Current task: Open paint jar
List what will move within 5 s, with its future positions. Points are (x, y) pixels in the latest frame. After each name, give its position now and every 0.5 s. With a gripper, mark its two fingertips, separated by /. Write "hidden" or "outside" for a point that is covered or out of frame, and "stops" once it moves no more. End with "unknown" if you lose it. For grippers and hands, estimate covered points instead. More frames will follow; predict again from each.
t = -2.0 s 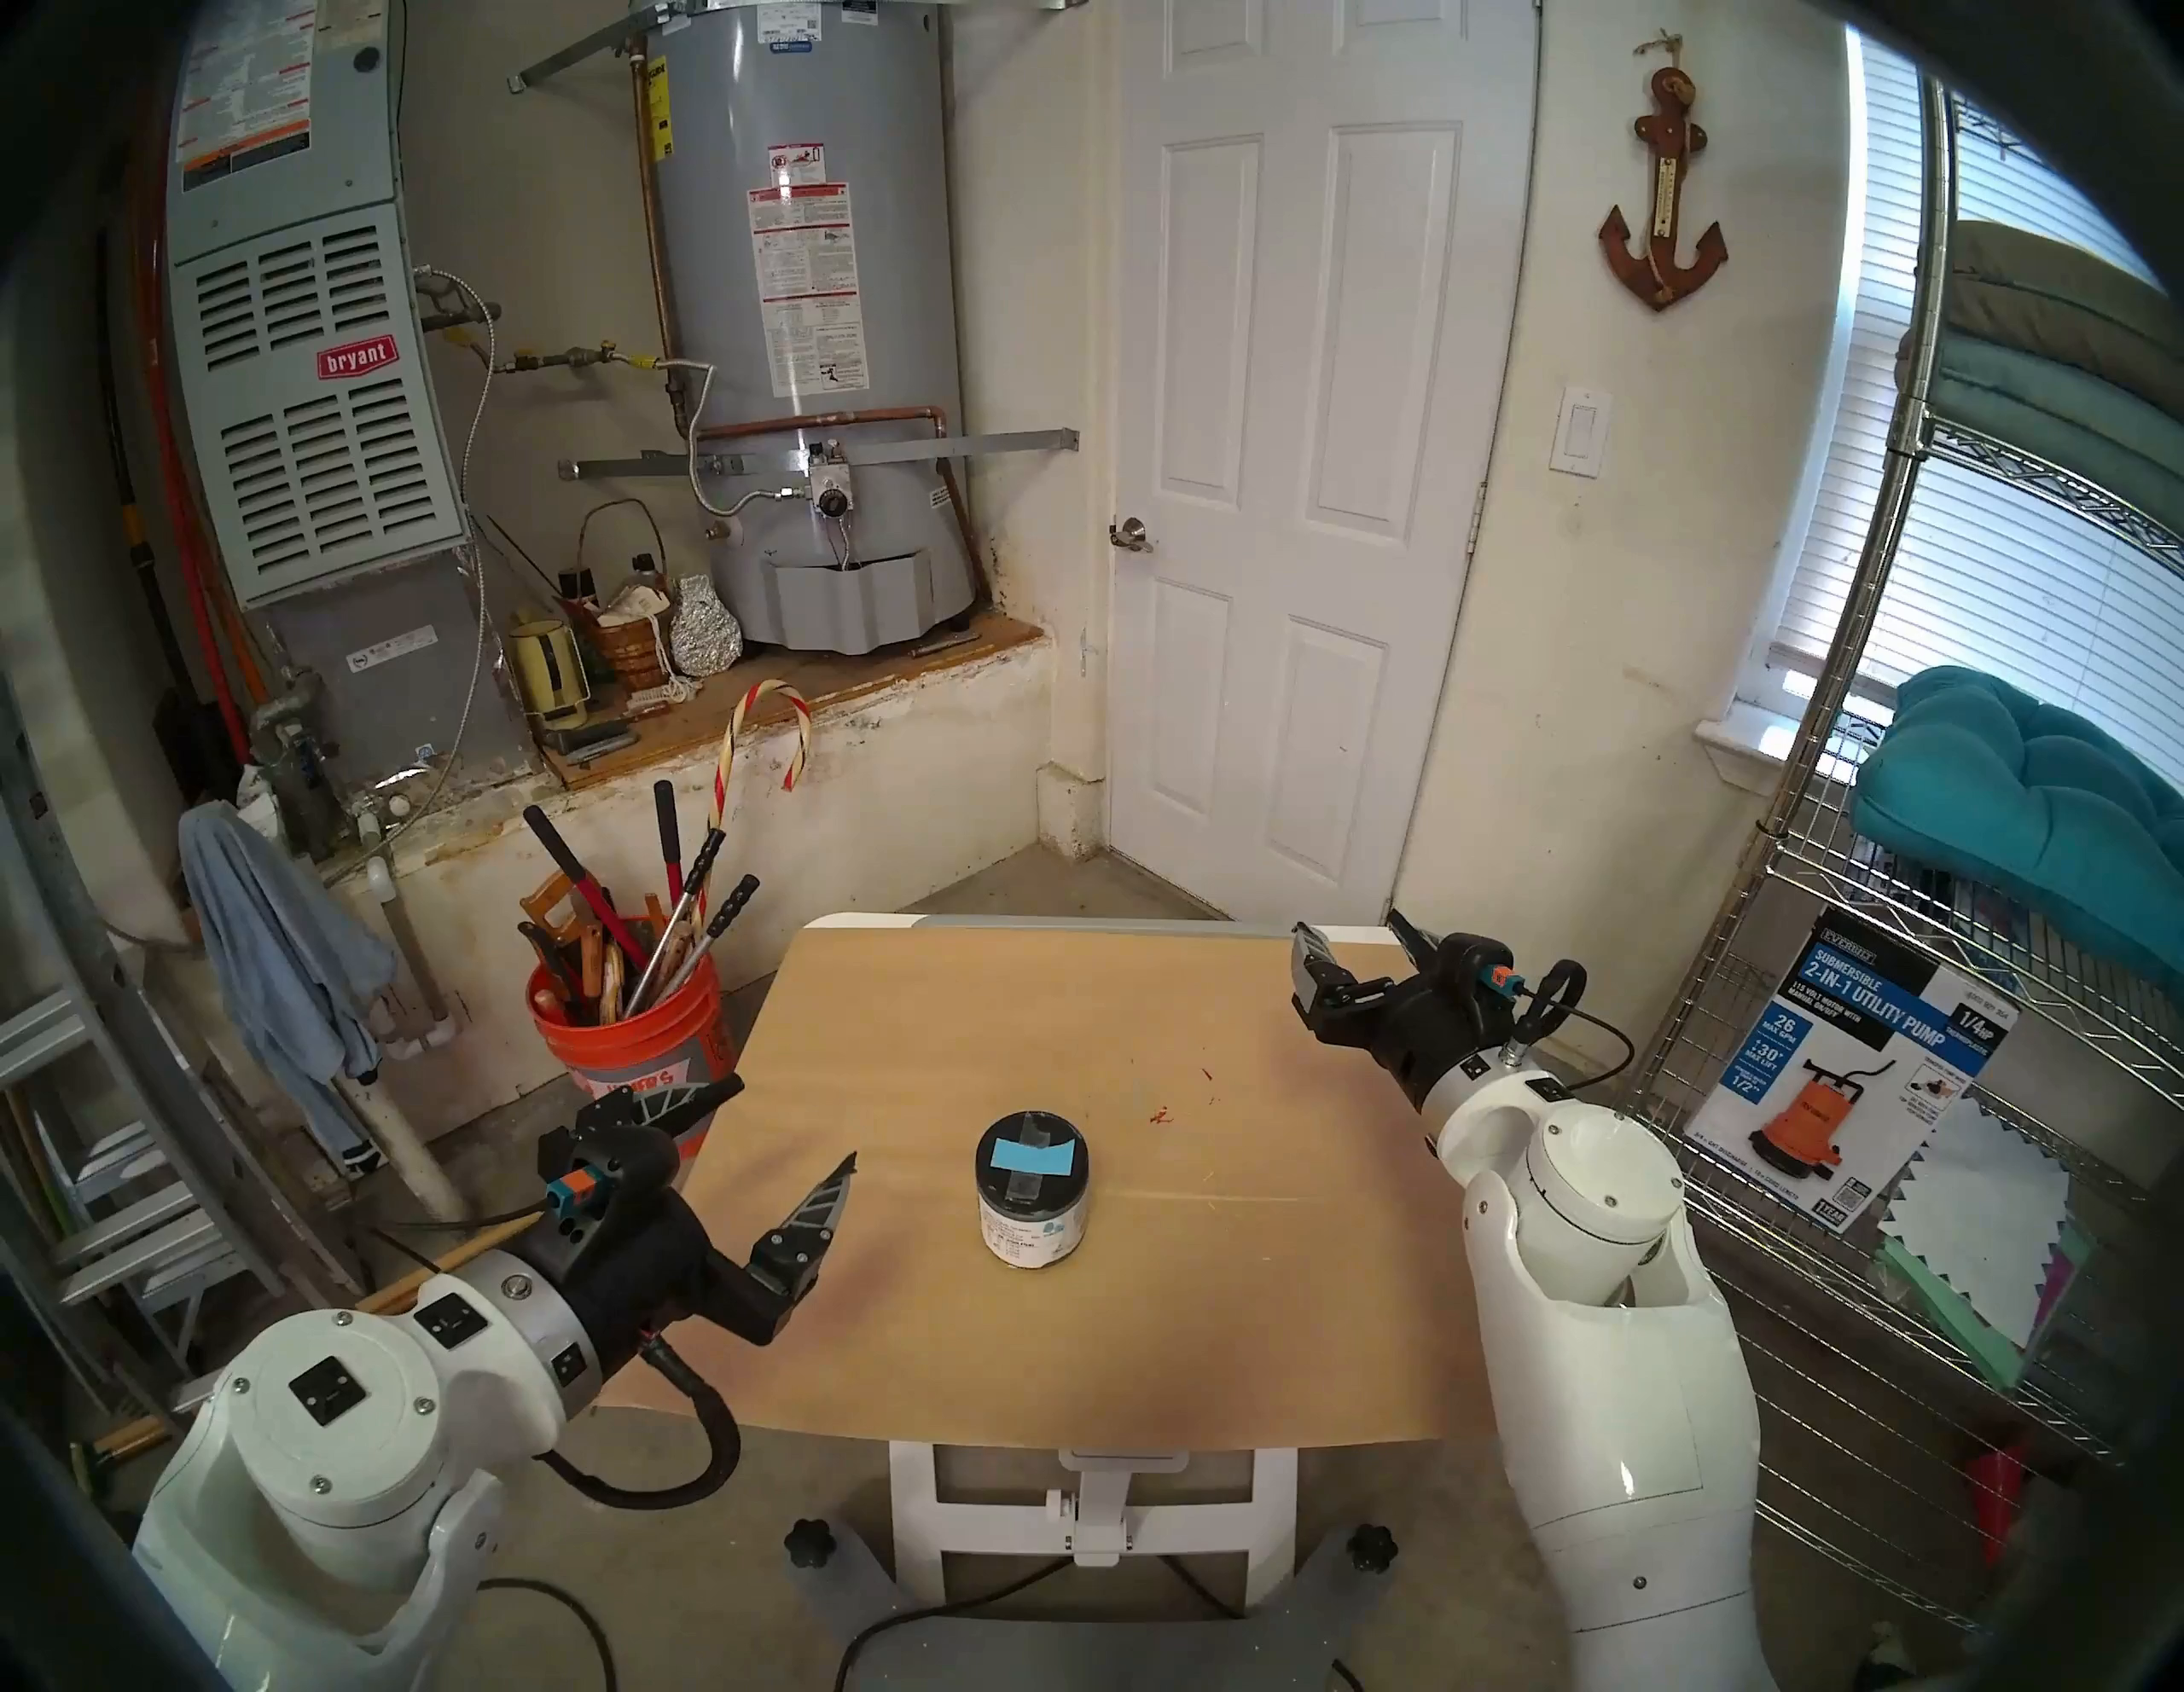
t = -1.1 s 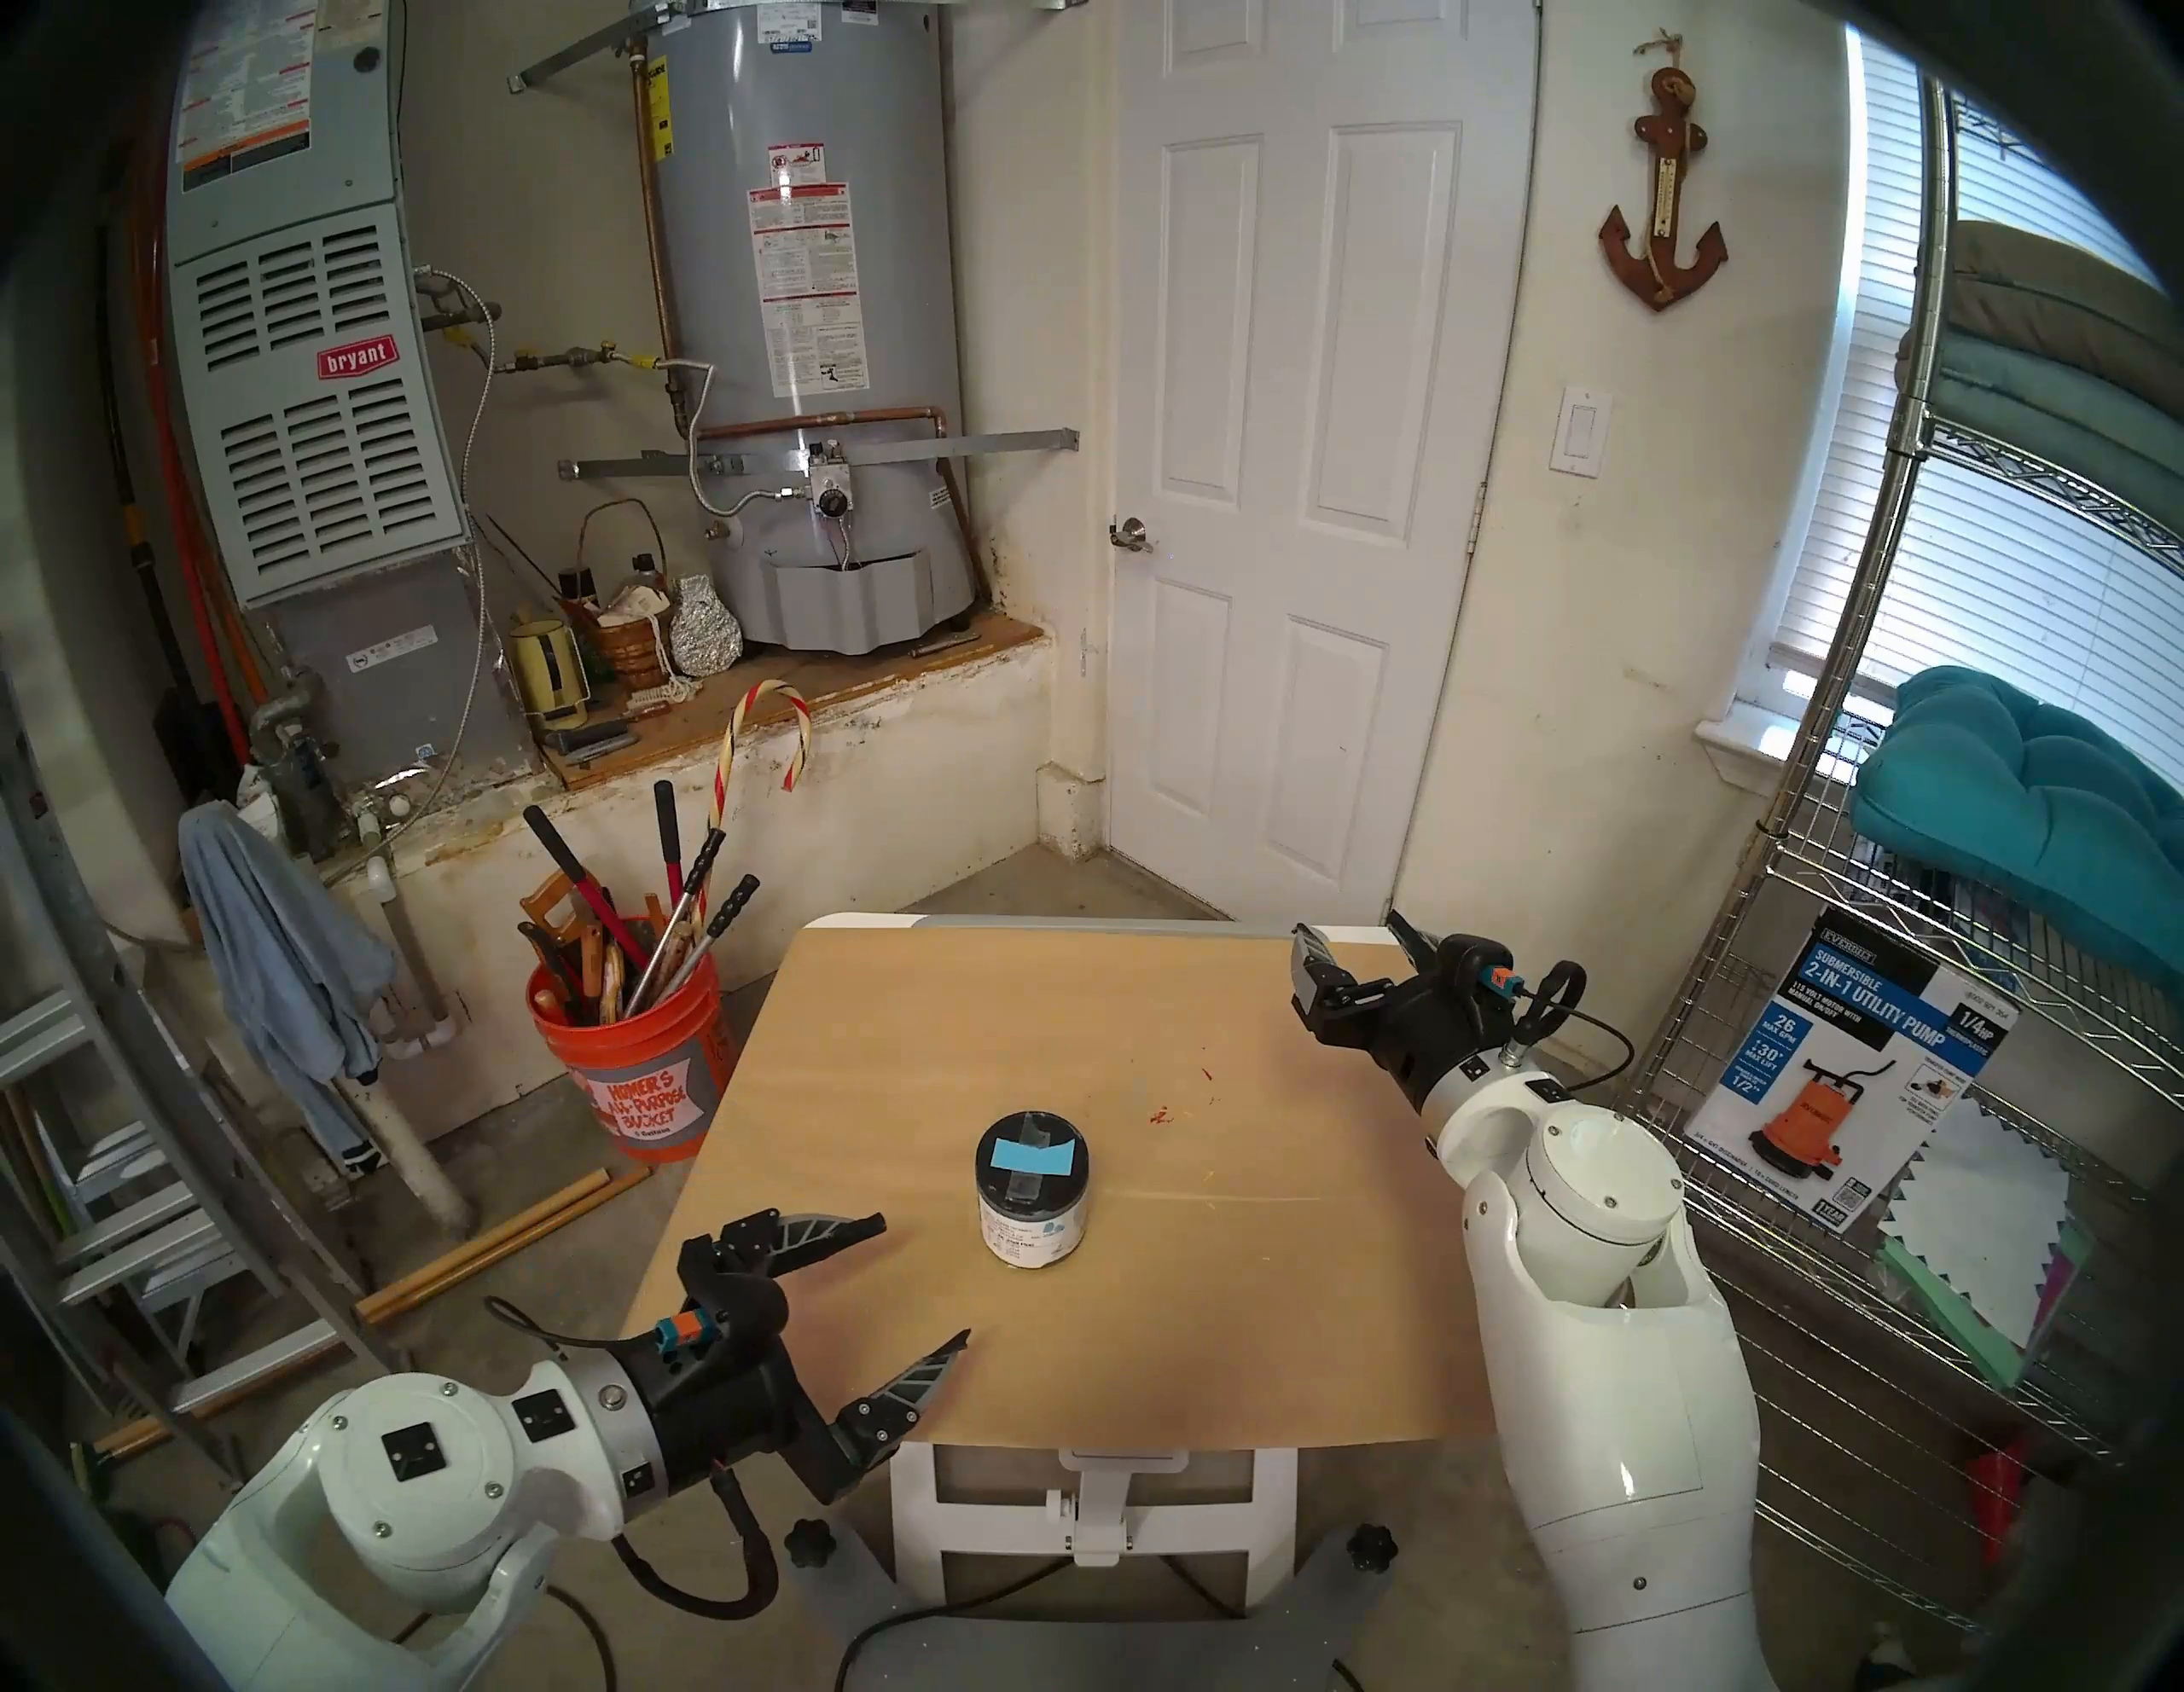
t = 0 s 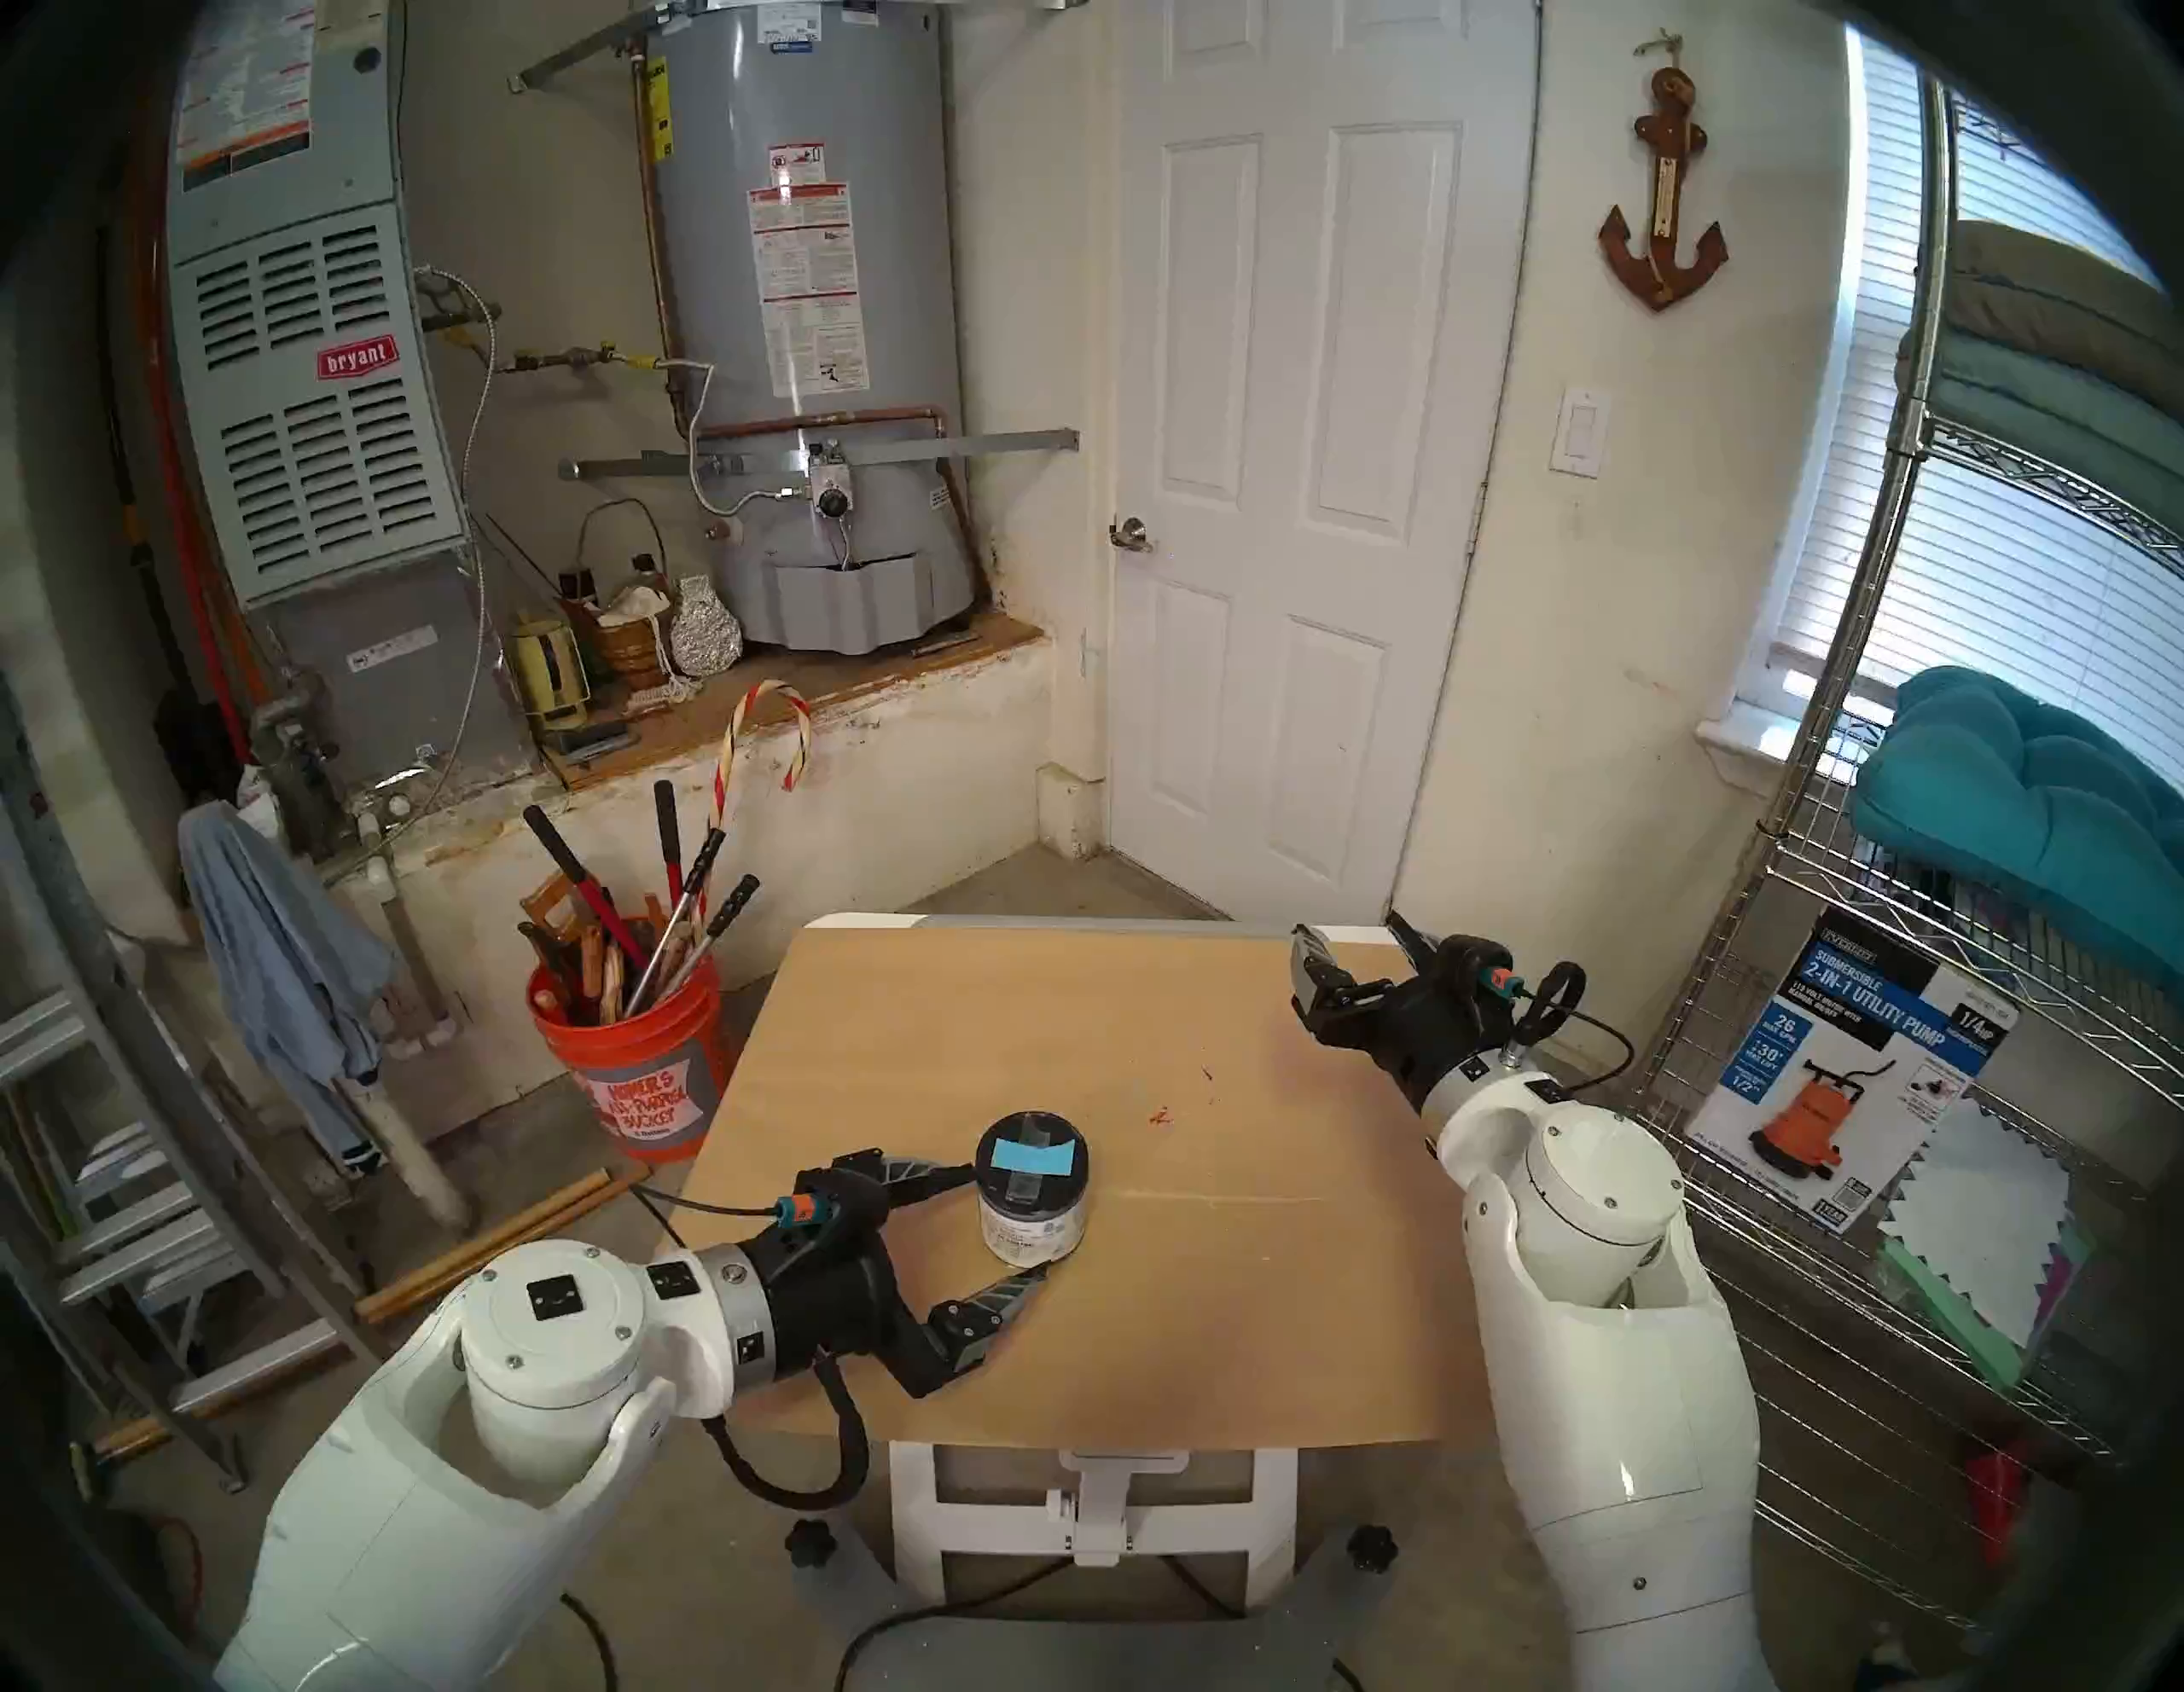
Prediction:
small jar of blue paint: (1034, 1197) (1034, 1197) (1033, 1197) (1030, 1194) (1027, 1194) (1031, 1193) (1041, 1185) (1051, 1173) stops
black lid with blue label: (1031, 1160) (1031, 1160) (1030, 1160) (1026, 1160) (1024, 1159) (1029, 1156) (1041, 1151) (1051, 1139) stops
robot's left gripper: (968, 1176)/(1038, 1263) (994, 1172)/(1056, 1256) (1029, 1146)/(1090, 1228) (1019, 1138)/(1079, 1218) (1013, 1156)/(1074, 1234) (1018, 1157)/(1070, 1224) (1045, 1156)/(1082, 1211) (1071, 1127)/(1101, 1183) (1067, 1131)/(1091, 1191) stops
robot's right gripper: (1387, 922)/(1297, 926) (1387, 922)/(1297, 926) (1387, 923)/(1297, 926) (1387, 923)/(1297, 927) (1387, 923)/(1297, 927) (1387, 923)/(1297, 927) (1387, 923)/(1297, 927) (1363, 936)/(1279, 947) (1236, 956)/(1160, 988) (1186, 979)/(1111, 1024) (1166, 1020)/(1093, 1074)

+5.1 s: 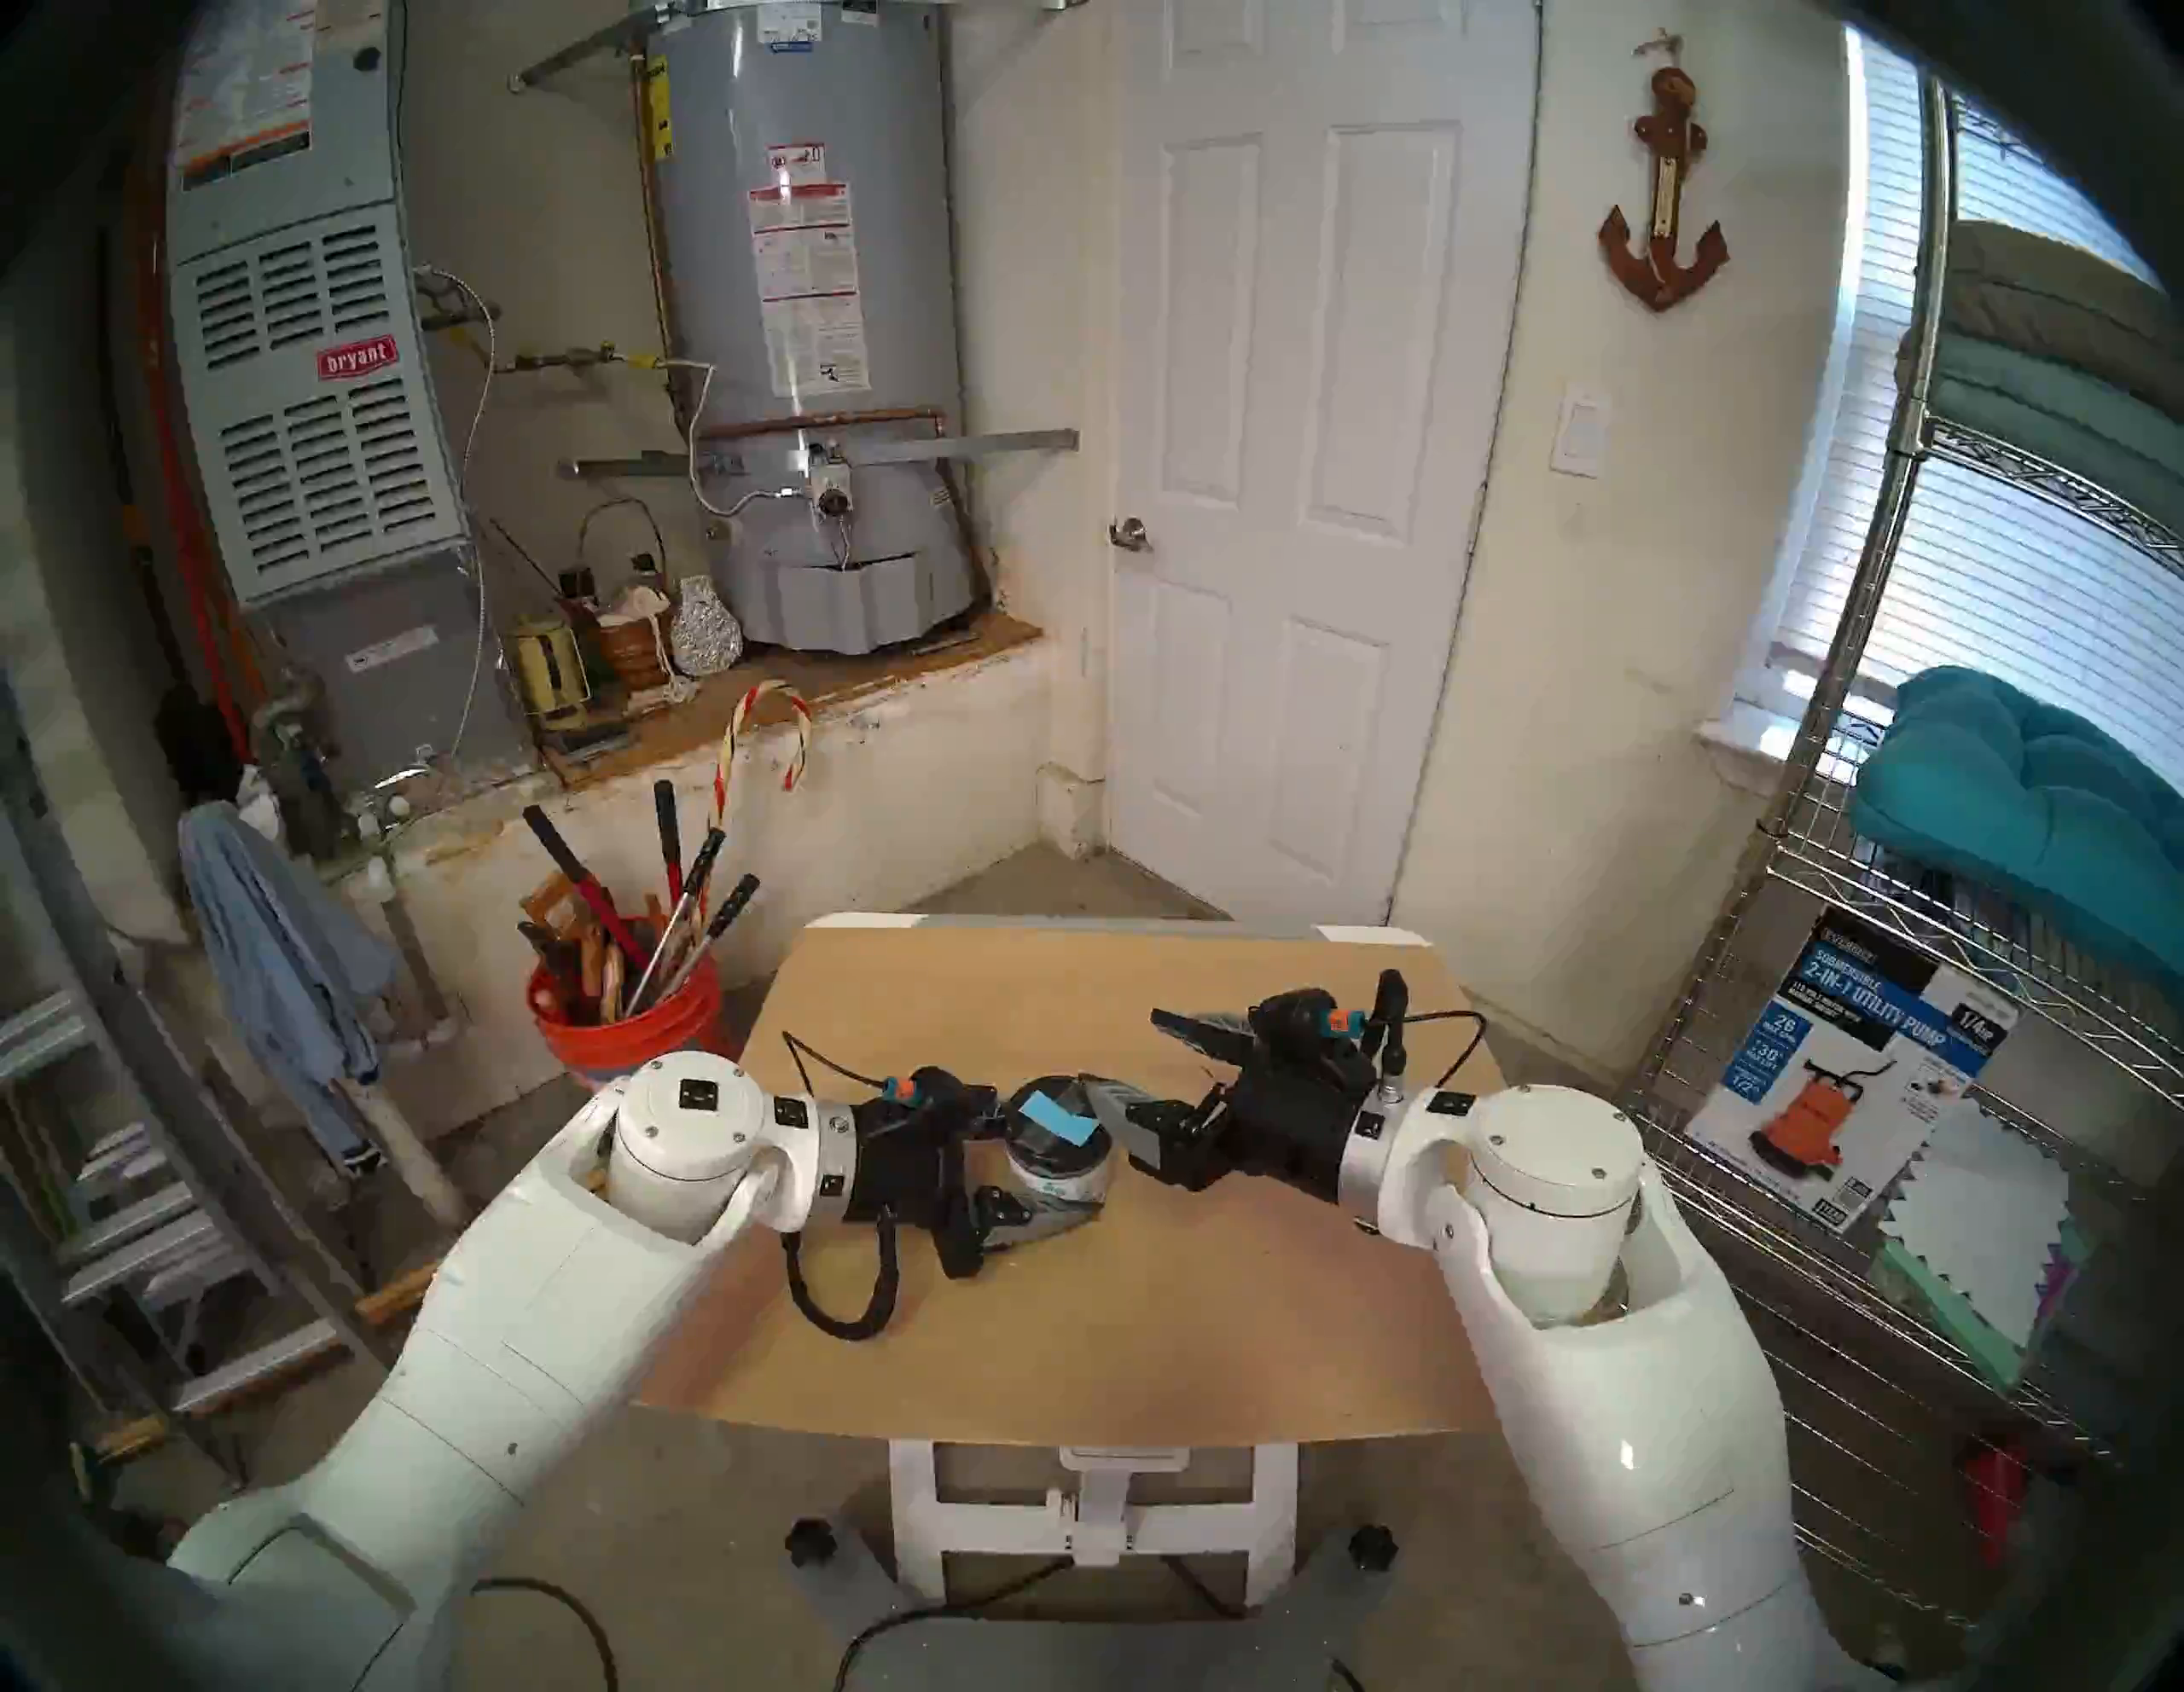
robot's right gripper: (1158, 1023)/(1086, 1078) (1120, 1041)/(1047, 1105) (1110, 1052)/(1037, 1118) (1091, 1064)/(1019, 1132) (1089, 1071)/(1017, 1142) (1081, 1075)/(1013, 1142) (1057, 1089)/(1030, 1137) (1049, 1093)/(1037, 1143) (1043, 1100)/(1045, 1153) (1037, 1102)/(1048, 1154) (1035, 1119)/(1050, 1171)

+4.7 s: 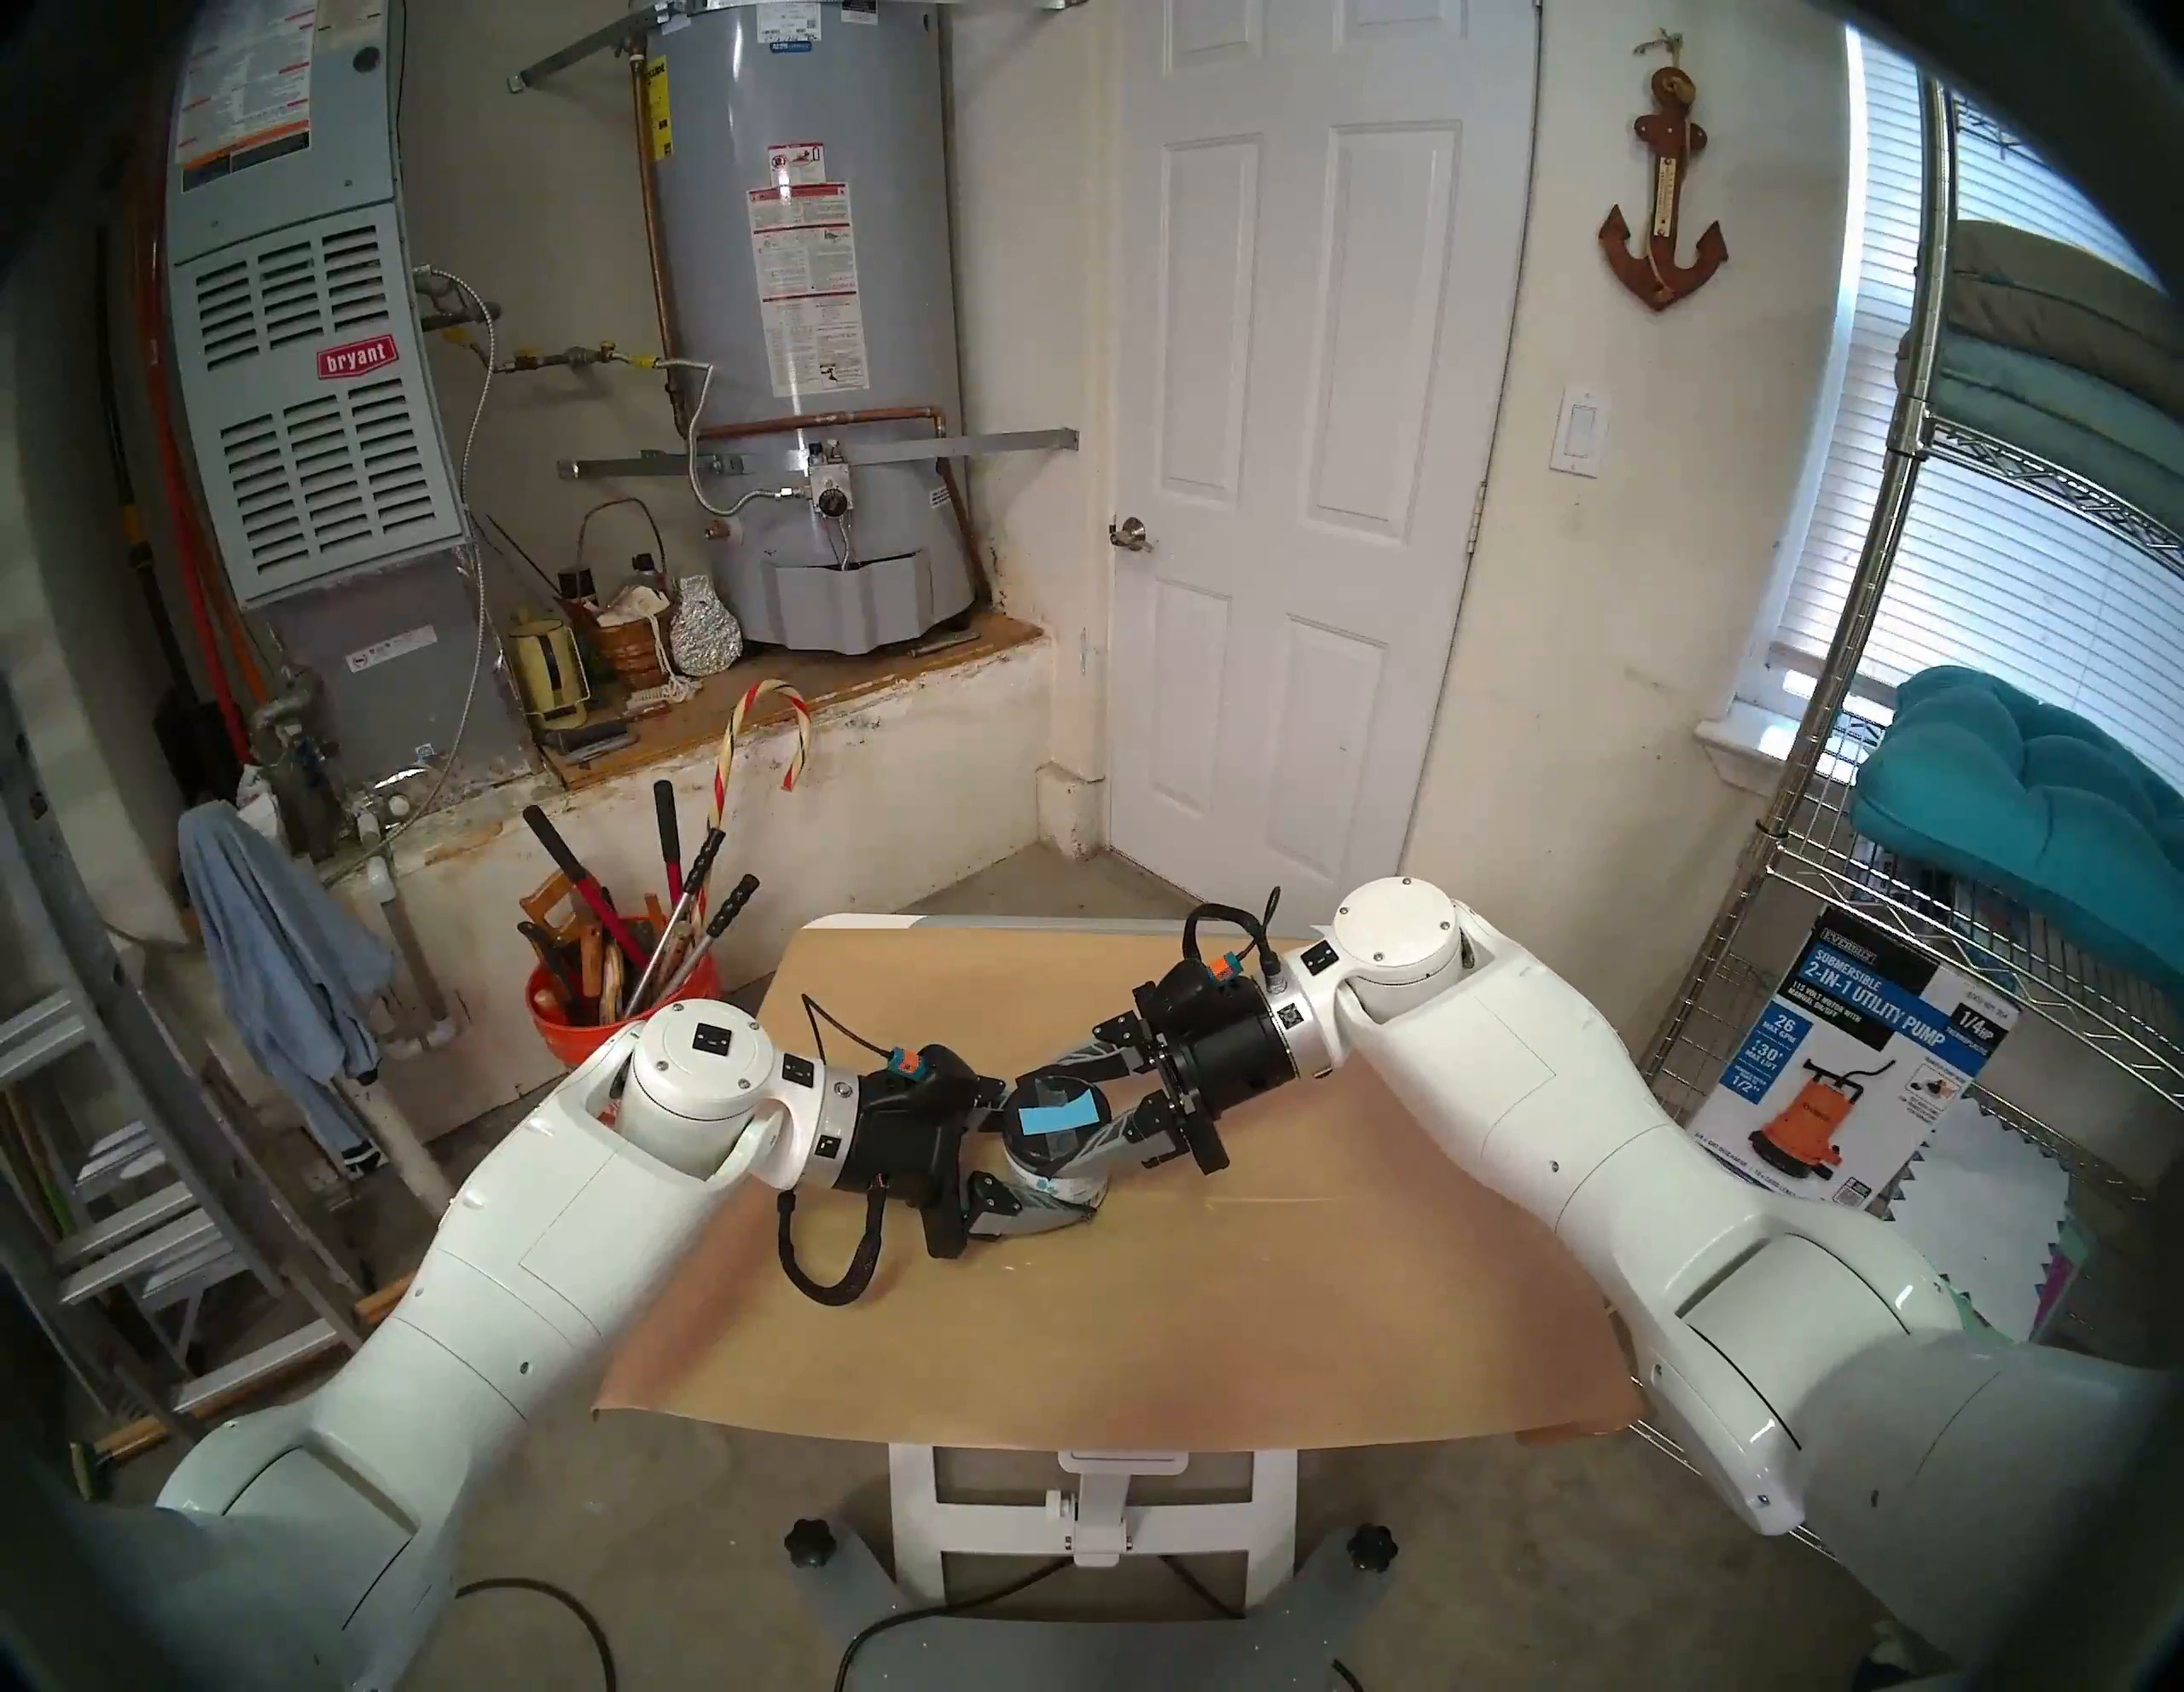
black lid with blue label: (1058, 1116) (1039, 1130) (1027, 1138) (1022, 1138) (1018, 1140) (1020, 1143) (1020, 1143) (1018, 1145) (1025, 1132) (1071, 1078) (1127, 1029)
robot's right gripper: (1036, 1104)/(1049, 1155) (1038, 1093)/(1061, 1188) (1074, 1074)/(1077, 1167) (1072, 1066)/(1067, 1160) (1046, 1081)/(1048, 1183) (1034, 1092)/(1036, 1194) (1026, 1089)/(1026, 1192) (1008, 1100)/(1011, 1205) (1014, 1105)/(1015, 1178) (1058, 1065)/(1057, 1134) (1126, 1000)/(1113, 1057)

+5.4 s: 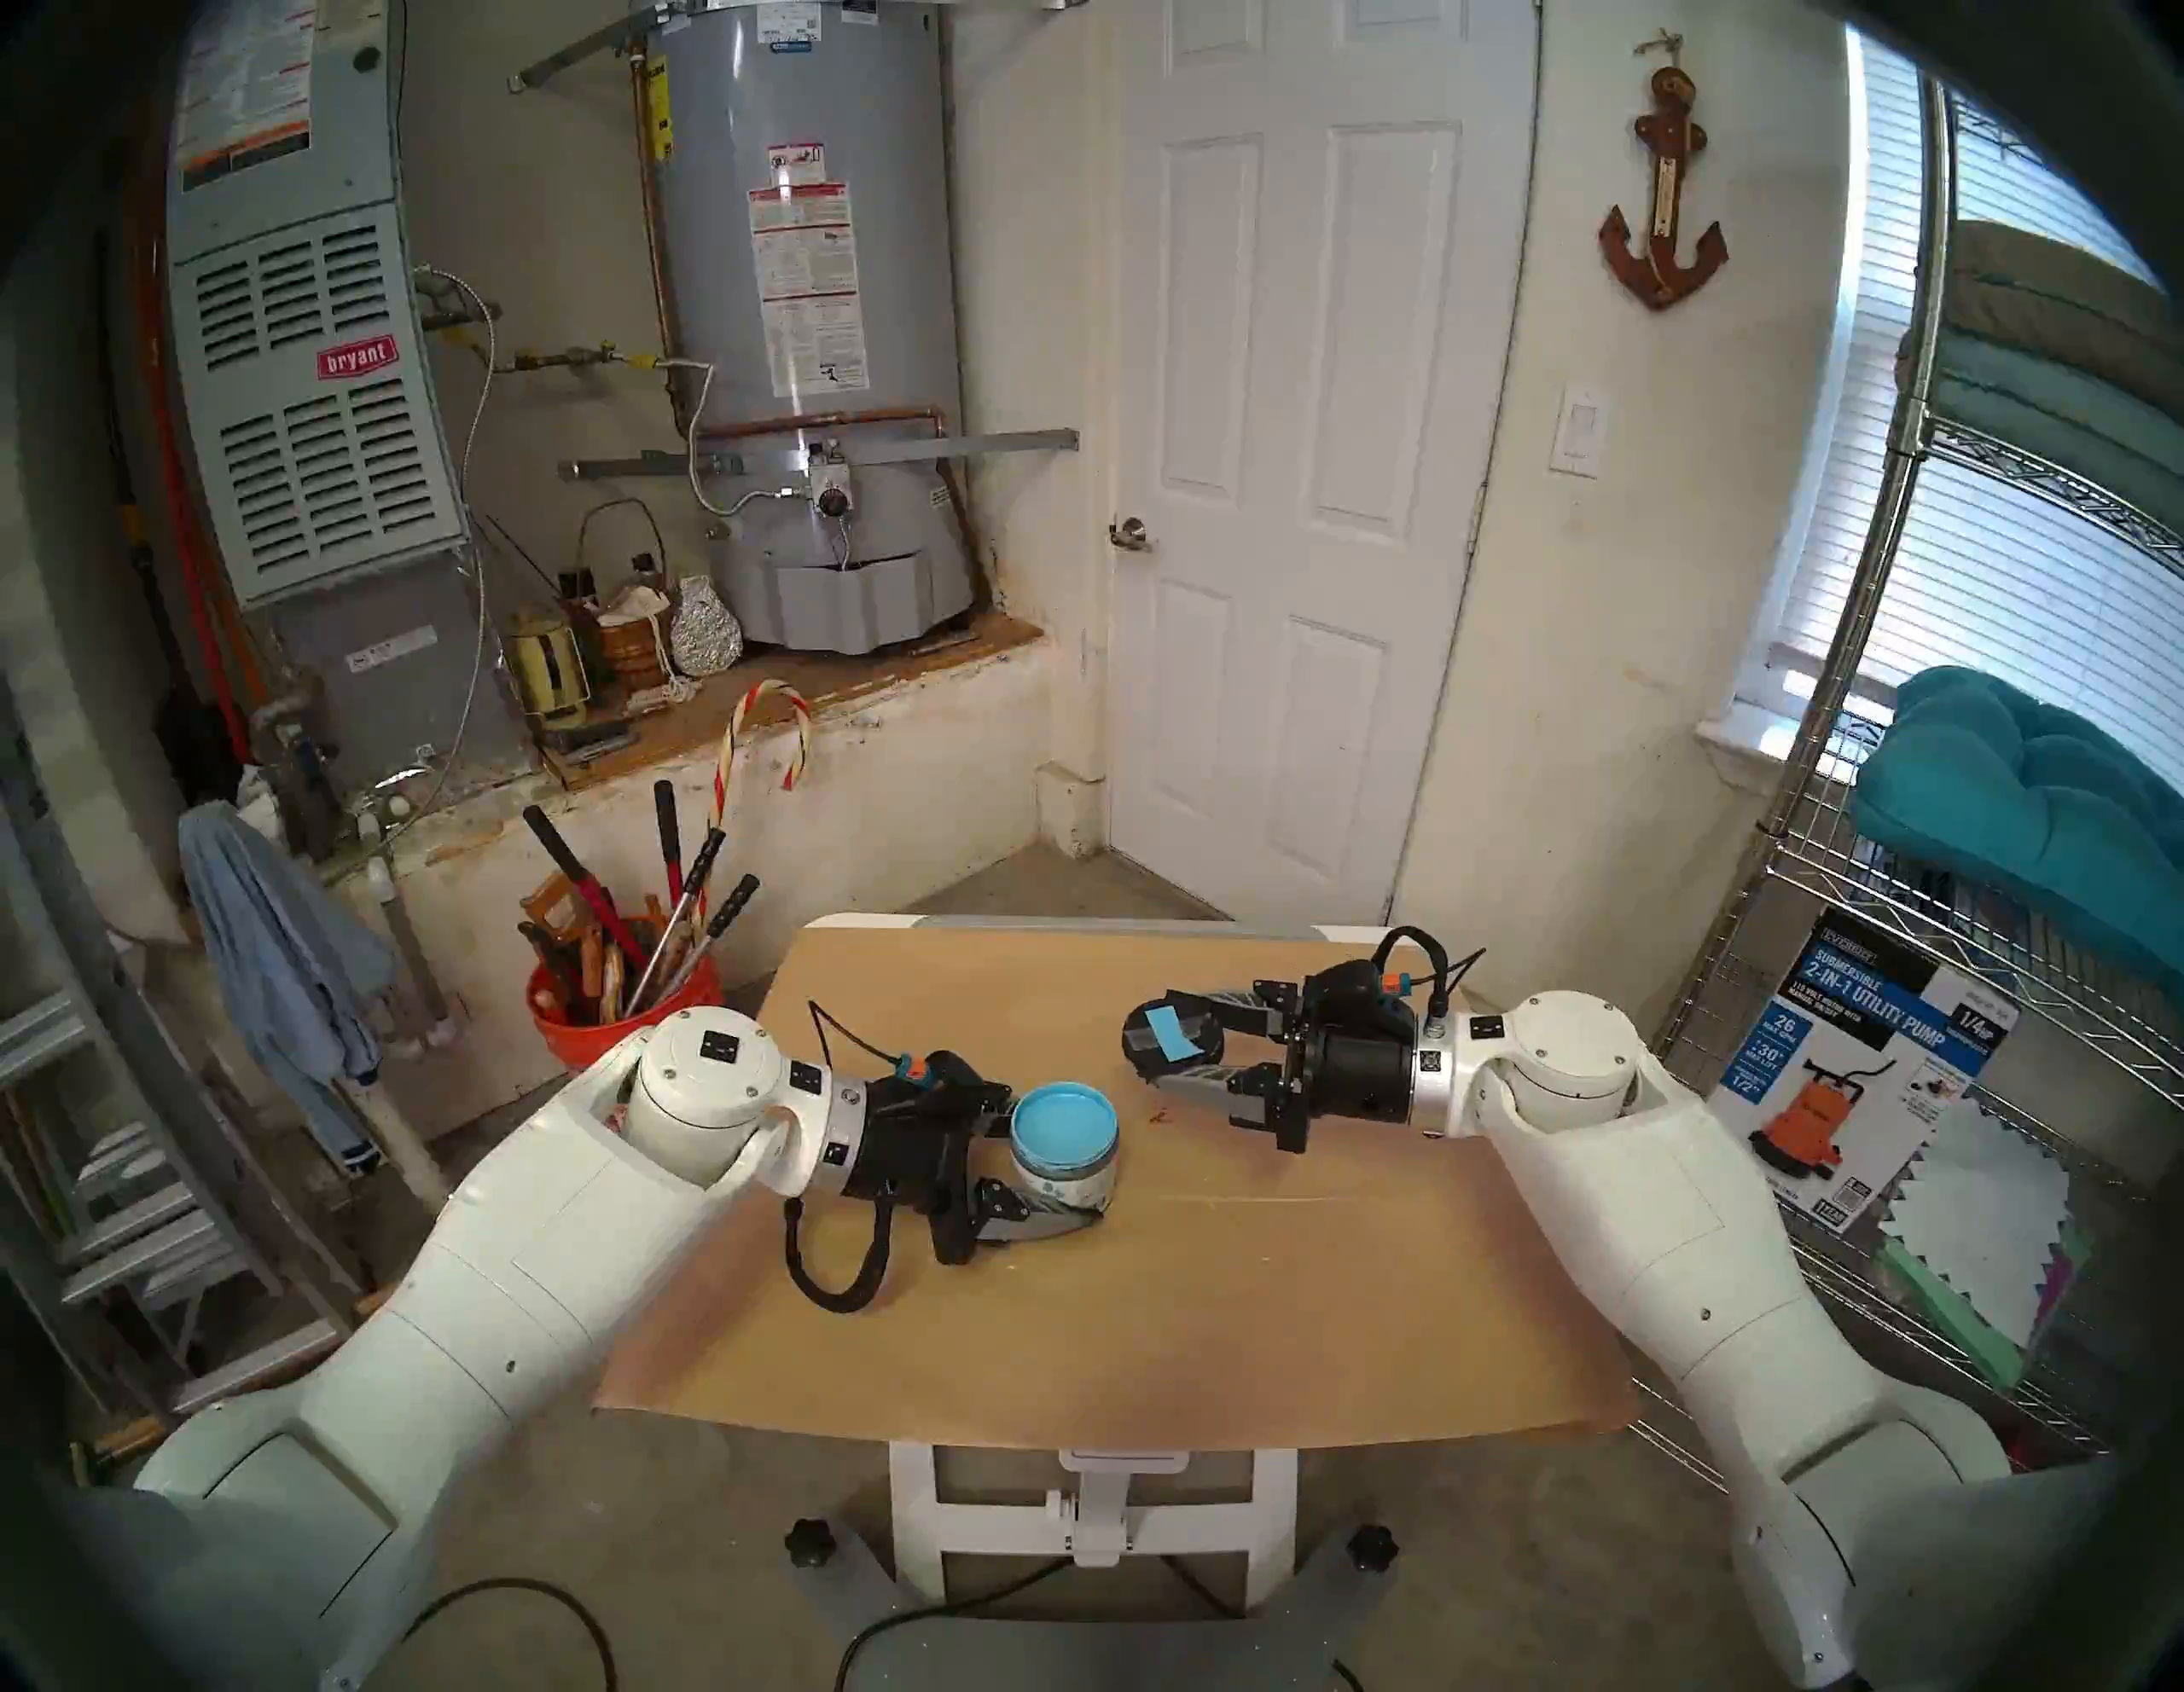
black lid with blue label: (1174, 1037) (1185, 1056) (1189, 1078) (1192, 1103) stops
robot's left gripper: (1072, 1144)/(1084, 1203) (1071, 1145)/(1083, 1204) (1059, 1155)/(1076, 1238) (1052, 1156)/(1071, 1247) (1029, 1165)/(1049, 1256) (1002, 1169)/(1021, 1261) (940, 1167)/(961, 1259) (852, 1053)/(898, 1134) (840, 916)/(912, 980) (810, 811)/(906, 853) (741, 776)/(854, 794)
robot's right gripper: (1171, 1014)/(1154, 1063) (1188, 1041)/(1171, 1089) (1191, 1049)/(1173, 1097) (1189, 1075)/(1171, 1126) (1195, 1079)/(1171, 1146) (1201, 1067)/(1174, 1143) (1212, 1048)/(1182, 1120) (1248, 968)/(1196, 1018) (1266, 897)/(1200, 930) (1312, 841)/(1235, 858) (1365, 828)/(1276, 831)

